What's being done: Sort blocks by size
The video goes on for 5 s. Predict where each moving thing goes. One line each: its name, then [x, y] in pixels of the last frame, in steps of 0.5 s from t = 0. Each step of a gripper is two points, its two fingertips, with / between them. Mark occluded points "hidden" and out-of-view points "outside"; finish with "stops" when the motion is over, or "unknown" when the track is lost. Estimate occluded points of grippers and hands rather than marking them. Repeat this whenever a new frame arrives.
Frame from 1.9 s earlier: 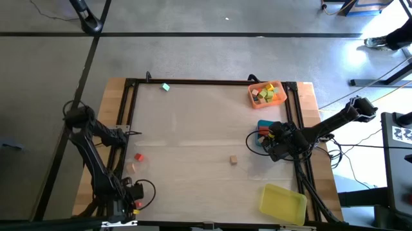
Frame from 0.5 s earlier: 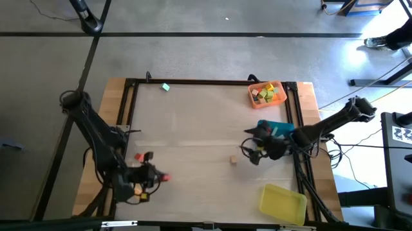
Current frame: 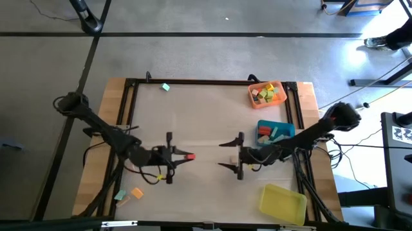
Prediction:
red rectangular block: [190, 157] [196, 154] [203, 152] [220, 146] [240, 139] [260, 133] [265, 133] stops
robot's left gripper: [193, 156]/[193, 159] [206, 152]/[206, 154] [207, 151]/[207, 154] [207, 150]/[207, 155] [187, 148]/[187, 158] [169, 144]/[170, 152] [172, 145]/[171, 154] [147, 169]/[148, 177] [128, 185]/[132, 192] [126, 195]/[129, 202] [126, 197]/[128, 203]
robot's right gripper: [218, 162]/[219, 145] [204, 162]/[205, 147] [201, 155]/[201, 148] [201, 156]/[201, 154] [222, 143]/[223, 140] [264, 127]/[266, 125] [269, 134]/[272, 131] [266, 136]/[275, 130] stops

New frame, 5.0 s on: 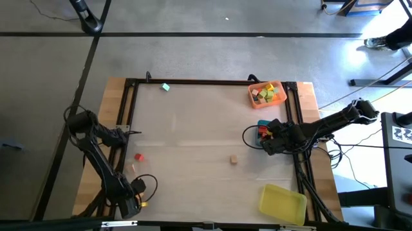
long wooden block: hidden hidden hidden [172, 170] [193, 160] [202, 157] [204, 158] [204, 156] [234, 147] hidden hidden
robot's left gripper: [126, 197]/[128, 203] [128, 198]/[128, 200] [144, 191]/[145, 194] [177, 165]/[177, 168] [199, 151]/[200, 154] [206, 157]/[206, 160] [206, 156]/[207, 159] [207, 155]/[207, 160] [177, 148]/[178, 157] [157, 146]/[160, 153] [154, 149]/[157, 157]
robot's right gripper: [266, 136]/[275, 129] [266, 136]/[275, 130] [258, 139]/[265, 130] [229, 149]/[232, 137] [205, 165]/[205, 152] [202, 167]/[202, 154] [201, 162]/[200, 159] [200, 161]/[200, 158] [222, 147]/[223, 145] [271, 142]/[273, 141] [272, 139]/[279, 134]

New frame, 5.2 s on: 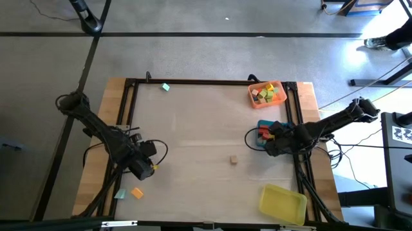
robot's left gripper: [148, 151]/[151, 159] [142, 152]/[143, 160] [142, 152]/[141, 160] [141, 152]/[139, 160] [141, 154]/[139, 160] [140, 157]/[139, 157] [142, 157]/[143, 165] [128, 165]/[137, 170] [128, 165]/[136, 170] [136, 169]/[143, 175] [131, 168]/[140, 173]
robot's right gripper: [268, 140]/[276, 133] [263, 142]/[271, 133] [262, 141]/[270, 133] [261, 142]/[269, 133] [261, 141]/[269, 132] [261, 141]/[268, 132] [261, 141]/[268, 132] [260, 140]/[267, 132] stops

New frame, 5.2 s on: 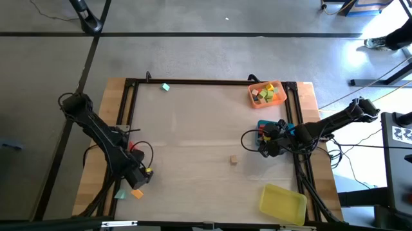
wooden wedge block: hidden hidden hidden hidden [186, 157] [196, 155] [197, 154] [199, 152] [202, 152] [204, 153] [205, 153]
robot's left gripper: [133, 172]/[141, 176] [133, 172]/[142, 176] [137, 171]/[141, 174] [167, 161]/[169, 165] [188, 158]/[189, 163] [198, 154]/[199, 159] [199, 154]/[201, 159] [202, 150]/[203, 155] [206, 148]/[207, 153] stops
robot's right gripper: [258, 140]/[265, 131] [258, 140]/[265, 131] [258, 142]/[265, 133] [238, 150]/[239, 137] [215, 160]/[215, 146] [203, 163]/[203, 149] [203, 163]/[202, 148] [203, 166]/[201, 151] [202, 165]/[201, 150] [202, 163]/[201, 149] [202, 161]/[201, 150]

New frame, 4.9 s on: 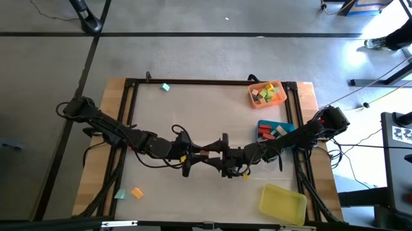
wooden wedge block: [204, 153] [211, 152] [217, 151] [224, 151] [237, 163] [251, 174] [264, 186] hidden hidden [270, 209] [270, 209]
robot's left gripper: [207, 151]/[208, 156] [207, 150]/[208, 157] [194, 146]/[195, 155] [183, 146]/[184, 156] [182, 147]/[184, 156] [182, 147]/[184, 156] [182, 147]/[184, 156] [182, 146]/[184, 156] [183, 145]/[185, 154] [188, 146]/[190, 155] [188, 146]/[190, 155]
robot's right gripper: [202, 161]/[201, 150] [202, 160]/[202, 149] [204, 157]/[205, 146] [219, 154]/[223, 144] [237, 163]/[245, 153] [247, 179]/[253, 165] [259, 194]/[260, 181] [271, 202]/[278, 192] [269, 200]/[278, 187] [240, 171]/[249, 159] [230, 163]/[241, 153]

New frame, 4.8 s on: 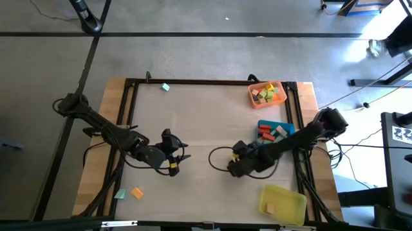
small wooden block: [234, 160] hidden hidden hidden hidden hidden hidden hidden hidden hidden [277, 202]
robot's left gripper: [188, 146]/[190, 155] [188, 146]/[190, 155] [188, 146]/[190, 155] [188, 146]/[191, 155] [188, 146]/[190, 155] [188, 146]/[191, 155] [188, 146]/[191, 155] [188, 146]/[191, 155] [185, 148]/[186, 157] [166, 165]/[166, 174] [169, 168]/[167, 180]
robot's right gripper: [231, 163]/[241, 153] [229, 163]/[239, 154] [232, 160]/[236, 156] [236, 161]/[239, 157] [250, 172]/[252, 167] [269, 189]/[272, 183] [282, 199]/[286, 193] [275, 194]/[281, 184] [238, 171]/[243, 158] [222, 159]/[226, 147] [218, 157]/[223, 146]

